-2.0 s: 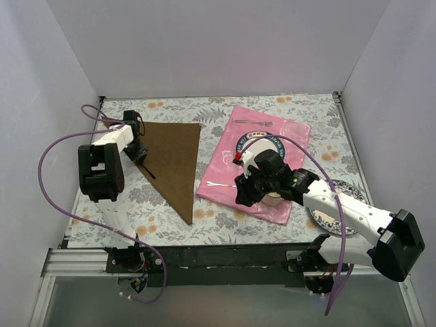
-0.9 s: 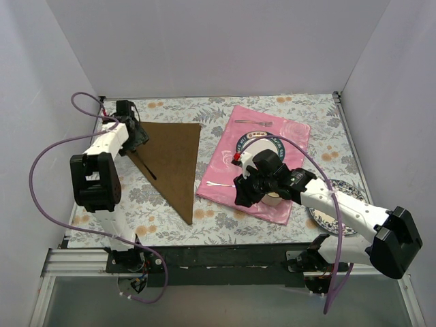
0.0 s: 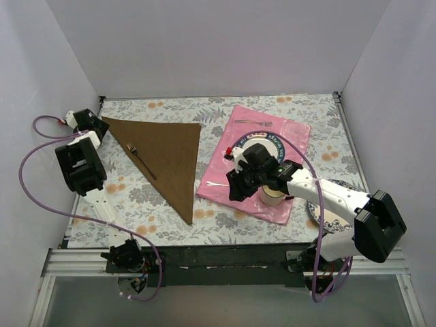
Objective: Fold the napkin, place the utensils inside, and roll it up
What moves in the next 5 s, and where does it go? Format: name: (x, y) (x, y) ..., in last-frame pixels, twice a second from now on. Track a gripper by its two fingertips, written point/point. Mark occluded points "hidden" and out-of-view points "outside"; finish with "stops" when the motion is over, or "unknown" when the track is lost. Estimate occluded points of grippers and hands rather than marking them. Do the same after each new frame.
robot's left gripper: (99, 138)/(105, 127) (100, 127)/(104, 118) (102, 121)/(103, 119) (103, 112)/(104, 111) (128, 110)/(129, 109) (131, 123)/(132, 122) (146, 150)/(147, 149) (146, 163)/(147, 162) (146, 169)/(150, 165) (142, 155)/(152, 145) (144, 163)/(149, 154)
robot's right gripper: (229, 198)/(235, 193) (230, 198)/(236, 193) (230, 200)/(236, 195) (230, 199)/(236, 194) (232, 197)/(238, 192) (233, 197)/(239, 192) (234, 198)/(240, 192) (234, 198)/(240, 193) (234, 199)/(240, 194) (225, 197)/(231, 191) (202, 187)/(207, 183)

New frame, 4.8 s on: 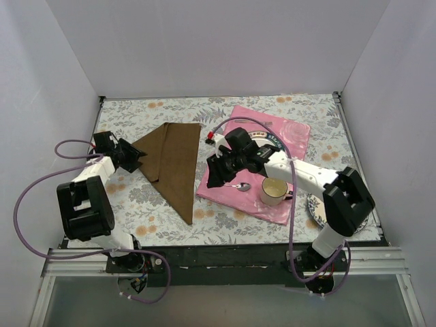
brown napkin: (170, 163) (170, 163) (170, 163) (170, 163) (170, 163) (170, 162) (170, 160) (168, 156) (165, 152) stops
robot's left gripper: (142, 162)/(146, 154) (153, 165)/(161, 155) (186, 204)/(195, 203) (185, 222)/(196, 224) (185, 221)/(192, 223) (188, 220)/(190, 221) (177, 197)/(178, 197) (159, 157)/(160, 157) (139, 142)/(141, 142) (132, 143)/(133, 143) (132, 146)/(133, 145)
robot's right gripper: (207, 186)/(213, 182) (200, 186)/(205, 181) (231, 181)/(238, 176) (242, 191)/(250, 186) (243, 189)/(250, 184) (242, 190)/(249, 185) (241, 192)/(248, 187) (236, 189)/(243, 184) (234, 187)/(241, 182) stops

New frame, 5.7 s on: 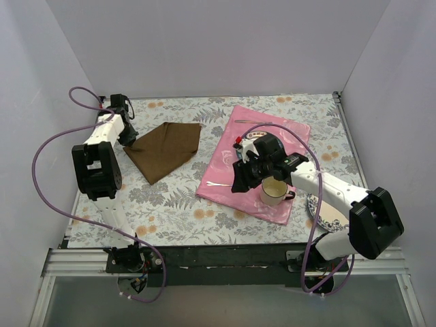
brown napkin: (163, 150) (163, 150) (163, 150) (163, 150) (163, 150) (163, 149) (163, 149) (163, 149) (163, 149) (168, 149) (179, 147)
robot's left gripper: (128, 145)/(130, 144) (126, 134)/(133, 128) (145, 148)/(147, 145) (136, 155)/(138, 153) (132, 152)/(134, 149) (133, 143)/(136, 138) (132, 149)/(136, 145) (137, 134)/(142, 128) (144, 152)/(150, 145) (145, 154)/(152, 145) (157, 138)/(160, 133)
robot's right gripper: (232, 190)/(238, 185) (206, 165)/(212, 163) (177, 162)/(181, 161) (180, 161)/(182, 160) (185, 156)/(188, 155) (180, 153)/(182, 153) (183, 157)/(186, 156) (182, 153)/(185, 152) (177, 145)/(179, 145) (184, 151)/(186, 150) (197, 144)/(199, 143)

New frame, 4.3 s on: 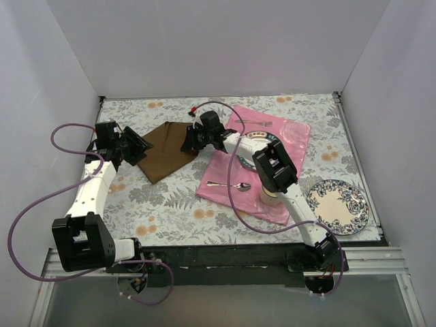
brown napkin: (164, 149) (177, 147) (179, 147) (179, 148) (179, 152) stops
robot's left gripper: (146, 154)/(153, 145) (148, 150)/(154, 142) (168, 137)/(169, 136) (165, 146)/(166, 145) (158, 160)/(159, 160) (156, 136)/(158, 135) (134, 162)/(141, 153) (141, 166)/(147, 158) (145, 168)/(147, 165) (143, 156)/(144, 155) (140, 160)/(146, 151)
robot's right gripper: (182, 150)/(183, 149) (194, 149)/(196, 149) (196, 138)/(198, 138) (196, 143)/(197, 142) (196, 148)/(197, 147) (195, 150)/(198, 148) (194, 147)/(198, 145) (196, 146)/(200, 145) (198, 148)/(202, 146) (198, 147)/(204, 144) (197, 143)/(212, 135)

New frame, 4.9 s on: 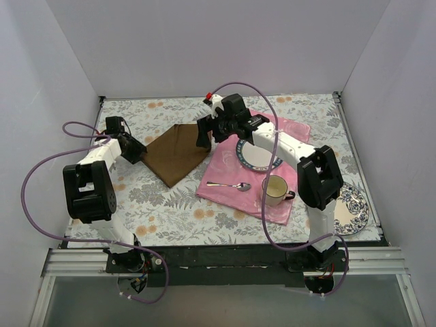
robot's left gripper: (141, 158)/(145, 152) (125, 159)/(140, 140) (107, 157)/(118, 133) (104, 160)/(113, 134) (106, 162)/(115, 137) (111, 169)/(120, 145) (133, 187)/(143, 165) (145, 183)/(152, 161) (150, 176)/(154, 158) (152, 171)/(154, 162) (152, 169)/(153, 166)
robot's right gripper: (197, 144)/(211, 136) (173, 152)/(185, 138) (152, 181)/(158, 167) (155, 182)/(161, 169) (158, 180)/(164, 169) (161, 175)/(163, 171) stops

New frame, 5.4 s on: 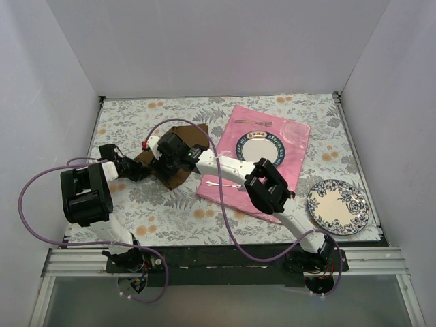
robot's left gripper: (152, 171)/(153, 170) (153, 173)/(153, 172) (153, 174)/(153, 173) (149, 176)/(150, 174) (143, 177)/(147, 169) (137, 175)/(146, 159) (144, 173)/(151, 157) (147, 168)/(149, 164) stops
robot's right gripper: (160, 178)/(167, 167) (158, 191)/(164, 177) (162, 181)/(165, 176) (161, 181)/(161, 181) (161, 179)/(161, 179) (169, 175)/(169, 175) (169, 174)/(169, 174) (169, 175)/(169, 175) (169, 171)/(169, 171) (162, 179)/(167, 174) (159, 178)/(164, 171)

